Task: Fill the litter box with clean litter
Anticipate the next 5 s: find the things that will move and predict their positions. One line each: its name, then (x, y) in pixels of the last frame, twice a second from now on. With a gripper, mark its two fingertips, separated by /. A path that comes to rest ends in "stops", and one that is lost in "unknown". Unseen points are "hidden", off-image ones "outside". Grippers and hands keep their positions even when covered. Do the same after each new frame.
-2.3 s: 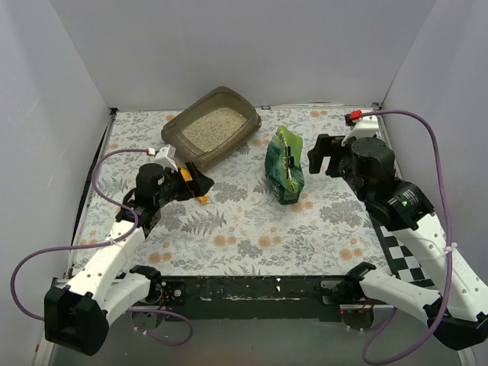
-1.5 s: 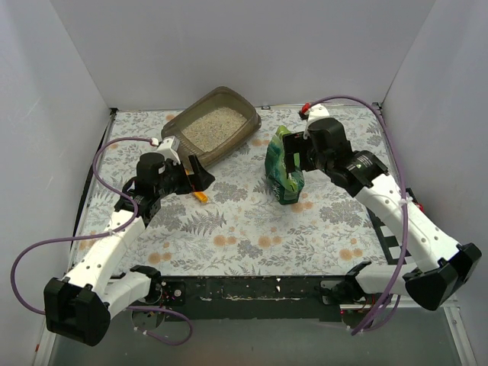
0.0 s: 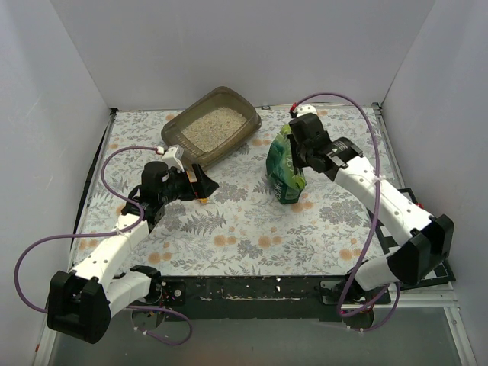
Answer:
green litter bag: (284, 165) (284, 165) (284, 165) (284, 165) (284, 165) (284, 165) (284, 165) (284, 165) (284, 163) (284, 158) (264, 172)
black bag clip: (294, 159) (333, 171) (329, 202) (326, 219) stops
robot's right gripper: (299, 157)/(299, 157) (338, 175)/(338, 175) (330, 212)/(330, 212) (322, 214)/(335, 215) (320, 167)/(337, 170) (306, 150)/(319, 159) (300, 147)/(308, 159) (296, 150)/(301, 159) (297, 149)/(297, 149) (293, 124)/(293, 124) (261, 142)/(261, 142)

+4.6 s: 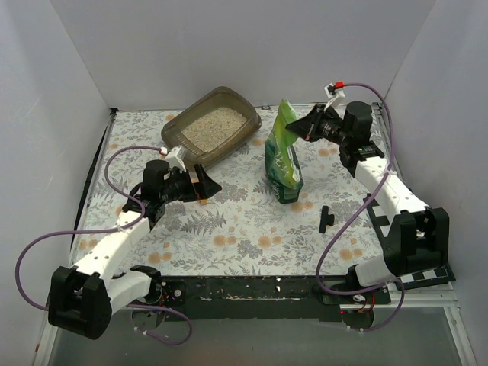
green litter bag: (284, 156) (258, 177) (249, 204) (248, 212) (247, 215) stops
robot's left gripper: (201, 190)/(221, 187) (199, 184)/(218, 185) (207, 182)/(222, 194) (227, 184)/(238, 205) (234, 197)/(240, 209) (236, 204)/(237, 205) (233, 205)/(234, 207) (235, 203)/(236, 204) (238, 202)/(239, 203) (238, 203)/(239, 205) (241, 201)/(243, 204)
robot's right gripper: (287, 125)/(287, 125) (251, 157)/(251, 157) (240, 184)/(240, 184) (234, 192)/(234, 192) (236, 194)/(236, 194) (255, 188)/(256, 179) (267, 190)/(267, 190) (262, 195)/(262, 195) (260, 199)/(260, 199) (254, 214)/(254, 210) (252, 216)/(256, 199)

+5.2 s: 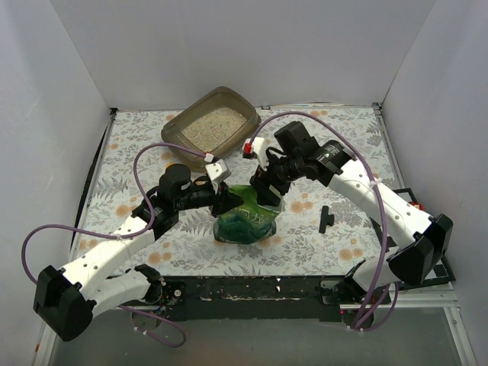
yellow plastic scoop: (185, 181) (185, 181) (185, 181) (185, 181) (185, 181) (186, 182) (183, 174) (183, 148) (199, 119) (203, 101) (200, 100)
robot's left gripper: (242, 199)/(244, 202) (233, 184)/(241, 195) (190, 158)/(209, 155) (179, 181)/(194, 172) (184, 189)/(197, 180) (188, 193)/(197, 187) (186, 195)/(192, 192) (182, 167)/(188, 164) (206, 136)/(210, 135) (214, 124)/(214, 124) (213, 123)/(212, 123)
robot's right gripper: (257, 203)/(264, 184) (262, 181)/(274, 161) (263, 175)/(277, 155) (269, 179)/(283, 160) (268, 186)/(281, 167) (268, 188)/(281, 169) (266, 181)/(279, 163) (258, 172)/(269, 154) (238, 179)/(243, 167) (227, 160)/(230, 147) (213, 150)/(216, 138)

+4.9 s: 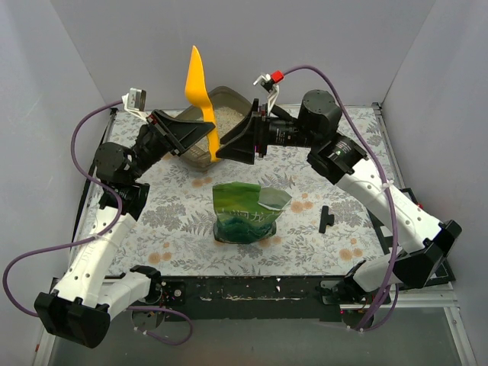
yellow plastic scoop: (201, 99) (199, 102) (197, 97) (218, 86) (291, 118) (287, 129) (263, 141) (239, 154) (241, 148) (239, 141) (227, 128)
robot's left gripper: (213, 122)/(213, 122) (212, 125)/(211, 125) (210, 123)/(209, 123) (216, 139)/(218, 142) (218, 133)/(224, 131) (225, 137)/(234, 133) (227, 141)/(235, 138) (230, 141)/(235, 139) (232, 142)/(233, 141) (219, 128)/(220, 128) (199, 123)/(199, 122)
robot's right gripper: (215, 152)/(219, 141) (208, 147)/(209, 137) (203, 147)/(203, 146) (225, 133)/(227, 130) (309, 160)/(314, 156) (317, 167)/(322, 163) (294, 178)/(297, 173) (278, 179)/(282, 174) (280, 177)/(283, 171) (260, 160)/(275, 145) (286, 118)/(300, 117)

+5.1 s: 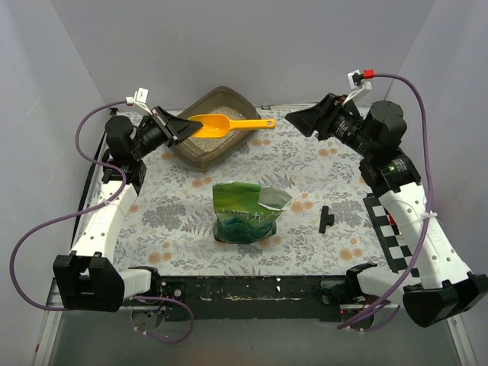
yellow plastic scoop: (225, 126) (226, 127) (226, 128) (227, 130) (227, 133) (228, 133) (228, 133) (244, 138) (278, 149) (288, 169) (296, 181)
robot's left gripper: (201, 124)/(201, 123) (203, 126)/(203, 125) (203, 126)/(203, 125) (204, 127)/(205, 126) (206, 128)/(206, 127) (206, 126)/(206, 126) (206, 126)/(207, 126) (208, 134)/(209, 132) (225, 170)/(228, 176) (227, 186)/(235, 199) (232, 202)/(234, 206)
robot's right gripper: (286, 115)/(297, 114) (272, 117)/(279, 119) (256, 124)/(261, 125) (248, 125)/(251, 127) (245, 129)/(249, 130) (245, 136)/(249, 135) (246, 137)/(248, 137) (258, 139)/(260, 138) (297, 159)/(301, 156) (305, 175)/(309, 172) (311, 186)/(316, 184)

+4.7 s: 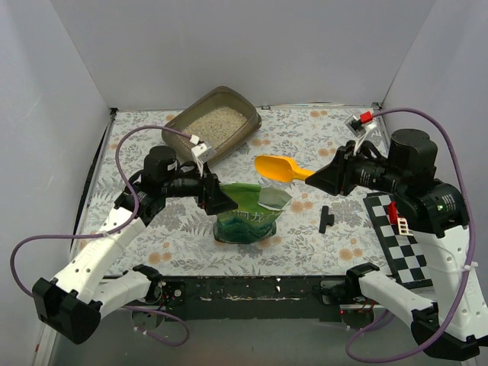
green litter bag: (248, 212) (248, 213) (247, 213) (247, 213) (247, 218) (247, 224) (246, 225) (246, 226) (229, 224) (214, 223) (218, 227)
yellow plastic scoop: (290, 172) (299, 186) (300, 191) (302, 195) (298, 199) (293, 204) hidden hidden hidden hidden hidden
robot's left gripper: (229, 191)/(238, 204) (233, 204)/(234, 205) (231, 200)/(231, 201) (231, 200)/(231, 201) (233, 201)/(234, 202) (241, 215)/(242, 216) (246, 220)/(246, 221) (240, 211)/(240, 212) (217, 198)/(218, 199) (218, 201)/(219, 202) (227, 210)/(228, 211)
robot's right gripper: (306, 178)/(310, 175) (313, 189)/(317, 187) (311, 194)/(316, 192) (313, 196)/(318, 194) (312, 203)/(317, 200) (298, 203)/(303, 202) (290, 197)/(295, 196) (273, 213)/(277, 212) (240, 212)/(243, 212) (225, 214)/(226, 214) (238, 217)/(239, 218)

